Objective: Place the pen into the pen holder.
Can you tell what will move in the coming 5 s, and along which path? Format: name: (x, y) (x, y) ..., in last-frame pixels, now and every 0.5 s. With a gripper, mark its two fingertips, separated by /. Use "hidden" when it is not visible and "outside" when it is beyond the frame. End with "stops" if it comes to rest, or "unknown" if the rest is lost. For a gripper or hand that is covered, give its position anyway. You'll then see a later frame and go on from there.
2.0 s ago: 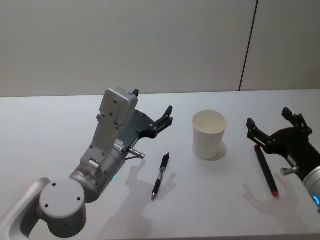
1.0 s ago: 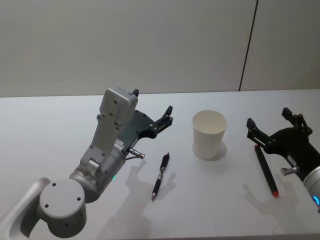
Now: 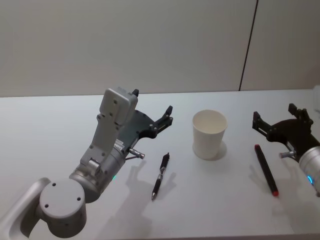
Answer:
black marker with red ends: (266, 170) (266, 170) (266, 170) (266, 170) (266, 170) (263, 172) (262, 172) (260, 157) (255, 136) (250, 113) (239, 101)
robot's right gripper: (255, 115)/(289, 107) (250, 131)/(281, 124) (247, 150)/(277, 143) (250, 160)/(279, 155) (252, 163)/(270, 160) (255, 163)/(261, 162) (254, 163)/(260, 162) (252, 146)/(258, 145) (248, 125)/(253, 123) (241, 102)/(247, 99) (228, 81)/(234, 78)

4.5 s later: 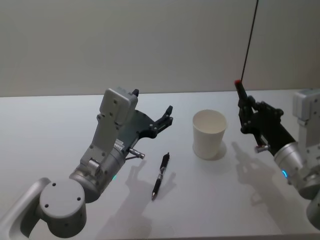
black marker with red ends: (250, 113) (239, 101) (228, 89) (220, 89) (213, 92) (207, 100) (203, 116) (211, 128) (210, 135) stops
robot's right gripper: (241, 102)/(247, 99) (228, 81)/(234, 78) (217, 75)/(223, 72) (207, 81)/(212, 78) (200, 84)/(205, 81) (198, 82)/(203, 79) (194, 83)/(202, 79) (187, 86)/(206, 74) (188, 79)/(215, 64) (205, 67)/(235, 56) (232, 70)/(264, 64)

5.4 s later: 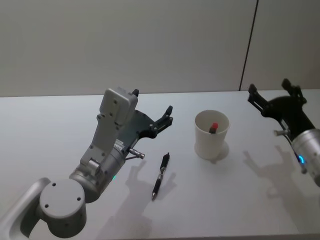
robot's left gripper: (136, 93)/(168, 109) (136, 93)/(168, 109) (136, 93)/(168, 109) (137, 99)/(168, 114) (143, 117)/(173, 129) (150, 137)/(178, 147) (152, 157)/(180, 167) (149, 167)/(176, 179) (147, 172)/(174, 184) (146, 176)/(173, 188) (148, 179)/(166, 187)
robot's right gripper: (250, 87)/(282, 81) (267, 104)/(299, 98) (274, 109)/(306, 104) (275, 111)/(308, 105) stops

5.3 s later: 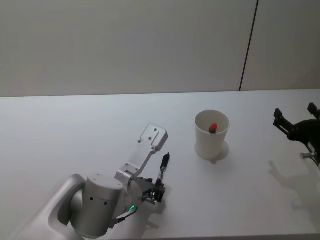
black and silver ballpoint pen: (161, 176) (163, 175) (161, 169) (153, 151) (147, 125) (149, 100) (165, 76) (187, 63) (210, 57) (216, 55) (220, 54)
robot's left gripper: (150, 182)/(160, 187) (152, 187)/(156, 189) (151, 185)/(155, 187) (143, 163)/(147, 165) (136, 139)/(140, 141) (137, 115)/(142, 117) (150, 94)/(155, 96) (174, 78)/(179, 81) (194, 74)/(199, 78) (201, 73)/(205, 77) (202, 73)/(207, 77)
robot's right gripper: (276, 112)/(309, 106) (276, 112)/(309, 106) (276, 112)/(309, 106) (276, 112)/(309, 106) (276, 112)/(309, 106) (276, 112)/(309, 106) (276, 112)/(309, 106) (276, 112)/(309, 106) (276, 112)/(309, 106) (273, 110)/(305, 103) (265, 105)/(296, 96)

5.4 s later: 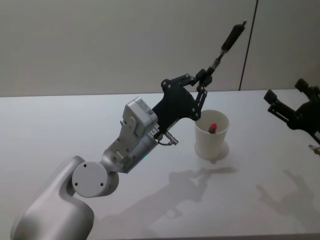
black and silver ballpoint pen: (222, 54) (222, 54) (222, 54) (222, 54) (222, 54) (222, 54) (222, 54) (222, 54) (224, 52) (226, 51) (232, 48)
robot's left gripper: (203, 73)/(207, 77) (203, 73)/(207, 77) (203, 73)/(207, 77) (203, 73)/(207, 77) (203, 73)/(207, 77) (203, 73)/(207, 77) (203, 73)/(207, 77) (203, 73)/(207, 77) (203, 73)/(207, 77) (199, 66)/(214, 80) (193, 61)/(220, 86)
robot's right gripper: (267, 94)/(297, 83) (264, 81)/(294, 70) (249, 75)/(279, 63) (237, 66)/(265, 54) (232, 57)/(260, 46) (223, 50)/(251, 41) (216, 42)/(240, 35) (218, 37)/(229, 34) (221, 35)/(226, 34) (224, 32)/(228, 31) (228, 28)/(233, 27)

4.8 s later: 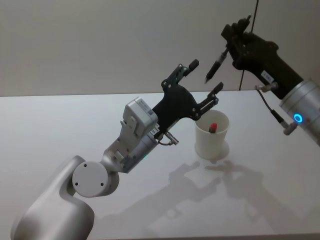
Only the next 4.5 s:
black and silver ballpoint pen: (227, 49) (238, 45) (257, 48) (263, 63) (254, 74) (242, 85) (230, 95) (214, 130) (210, 137) (210, 137)
robot's right gripper: (225, 30)/(230, 29) (238, 25)/(242, 24) (255, 30)/(261, 29) (260, 46)/(265, 45) (251, 59)/(256, 58) (237, 69)/(242, 67) (227, 80)/(231, 79) (215, 90)/(228, 85) (208, 95)/(233, 85) (206, 97)/(234, 86)

